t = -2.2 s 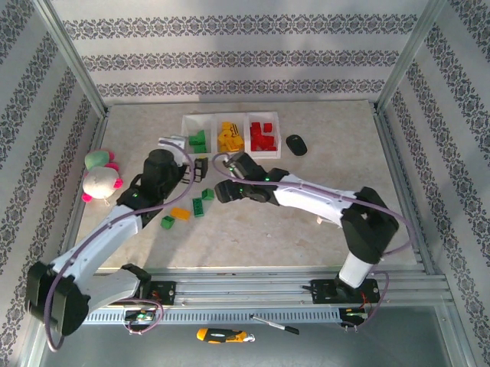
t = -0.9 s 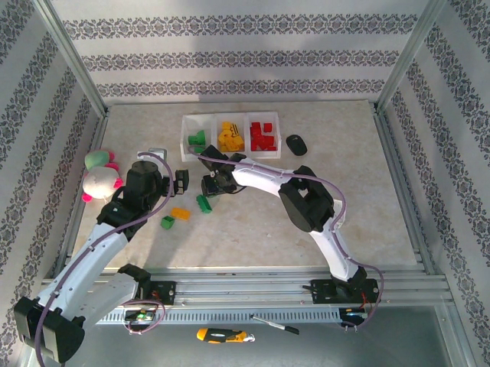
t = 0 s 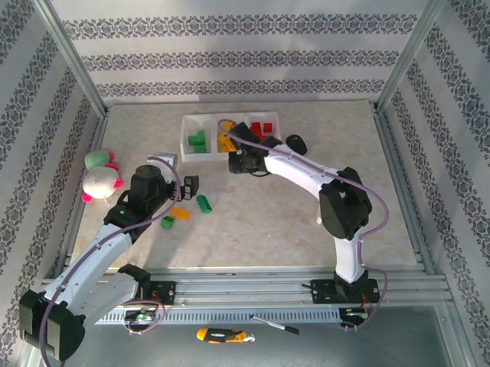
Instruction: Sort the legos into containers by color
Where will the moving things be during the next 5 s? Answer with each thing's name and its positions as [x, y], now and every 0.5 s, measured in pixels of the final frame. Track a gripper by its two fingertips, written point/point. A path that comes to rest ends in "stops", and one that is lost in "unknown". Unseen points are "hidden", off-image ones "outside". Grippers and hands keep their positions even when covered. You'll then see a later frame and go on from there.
small green lego brick: [167, 222] [167, 222] [167, 222] [167, 222] [167, 222] hidden hidden hidden hidden [199, 141] hidden
robot's left gripper: [166, 171]/[194, 176] [162, 172]/[190, 176] [150, 190]/[178, 186] [146, 212]/[174, 204] [150, 227]/[168, 217] [157, 232]/[168, 222] [158, 228]/[165, 222] [171, 170]/[179, 166] [188, 133]/[195, 130] [183, 134]/[205, 127] [164, 148]/[190, 140]
robot's right gripper: [234, 167]/[242, 166] [209, 133]/[217, 132] [197, 122]/[205, 121] [196, 124]/[211, 120] [203, 132]/[220, 126] [208, 142]/[225, 136] [209, 143]/[226, 137] [215, 150]/[232, 145] [222, 154]/[239, 149] [222, 157]/[240, 151] [206, 183]/[223, 175]

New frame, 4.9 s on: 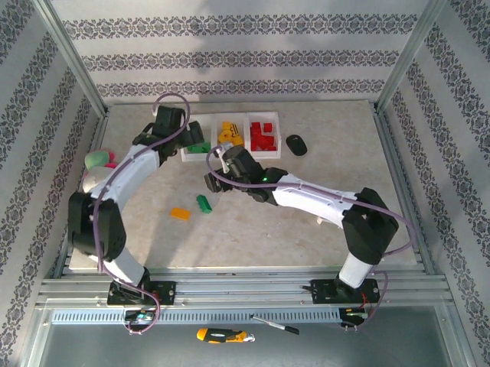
long green lego brick: [204, 203] [204, 203] [204, 204] [204, 204] hidden hidden hidden [198, 142] stops
robot's left gripper: [168, 139]/[194, 131] [149, 182]/[175, 172] [144, 187]/[171, 176] [144, 187]/[170, 177] [147, 191]/[173, 181] [150, 200]/[175, 190] [151, 207]/[175, 195] [157, 213]/[178, 199] [166, 217]/[182, 200] [167, 223]/[180, 208] [171, 218]/[177, 211]
robot's right gripper: [209, 177]/[226, 169] [198, 198]/[214, 191] [198, 206]/[212, 200] [204, 207]/[211, 204] [209, 194]/[215, 192] [199, 138]/[205, 137] [191, 133]/[200, 130] [192, 132]/[209, 127] [214, 147]/[232, 141] [221, 154]/[239, 149] [222, 152]/[240, 148]

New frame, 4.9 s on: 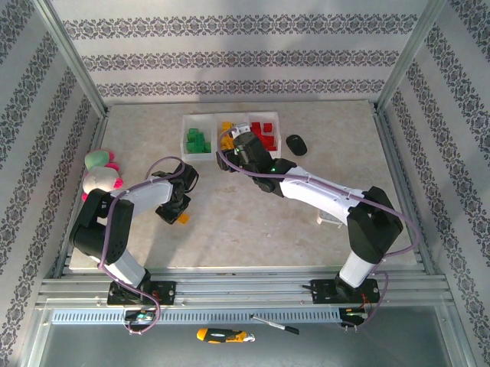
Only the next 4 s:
yellow lego brick: [180, 216] [195, 184] [211, 153] [230, 131] [233, 135] stops
robot's left gripper: [171, 218]/[177, 211] [173, 210]/[179, 204] [203, 150]/[210, 145] [223, 122]/[230, 119] [219, 124]/[242, 120] [198, 133]/[225, 135] [160, 159]/[188, 163] [142, 167]/[168, 168] [143, 174]/[169, 174]
robot's right gripper: [222, 153]/[240, 148] [226, 152]/[244, 148] [244, 152]/[263, 149] [247, 153]/[266, 150] [250, 151]/[271, 149] [273, 150]/[300, 148] [316, 166]/[344, 168] [319, 173]/[346, 175] [322, 165]/[348, 167]

